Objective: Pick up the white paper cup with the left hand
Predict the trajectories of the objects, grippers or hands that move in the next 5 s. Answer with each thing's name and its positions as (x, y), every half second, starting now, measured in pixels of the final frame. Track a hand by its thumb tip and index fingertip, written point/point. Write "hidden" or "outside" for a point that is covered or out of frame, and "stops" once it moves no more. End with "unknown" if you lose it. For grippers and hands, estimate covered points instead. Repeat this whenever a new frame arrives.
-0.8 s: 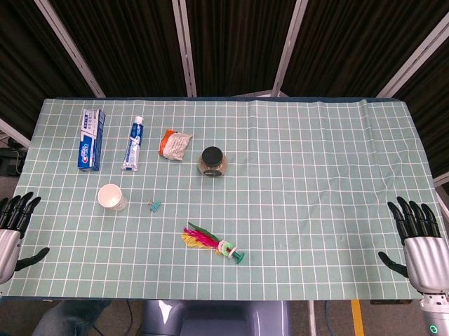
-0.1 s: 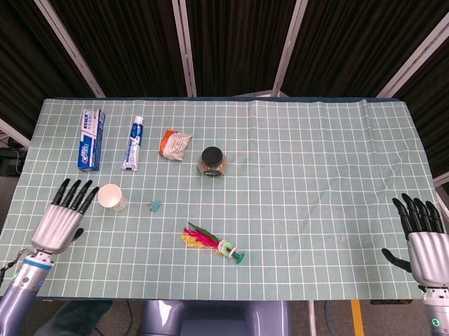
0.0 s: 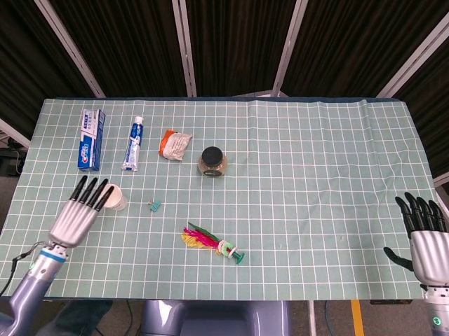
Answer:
white paper cup: (112, 197) (112, 197) (112, 198) (115, 201) (127, 216) (128, 221) (135, 206) (131, 209) (128, 212) (126, 212) (135, 205)
left robot hand: (91, 220)/(113, 187) (106, 214)/(122, 192) (117, 208)/(130, 195) (119, 211)/(127, 197) (122, 224)/(123, 206) (119, 233)/(127, 207) (120, 230)/(138, 191) (138, 227)/(156, 200) (136, 225)/(152, 211) (132, 222)/(148, 209) (139, 212)/(143, 195)
right robot hand: (384, 249)/(396, 197) (388, 247)/(401, 196) (391, 246)/(405, 195) (390, 246)/(405, 195) (389, 246)/(403, 196) (389, 247)/(403, 196) (389, 247)/(404, 196) stops

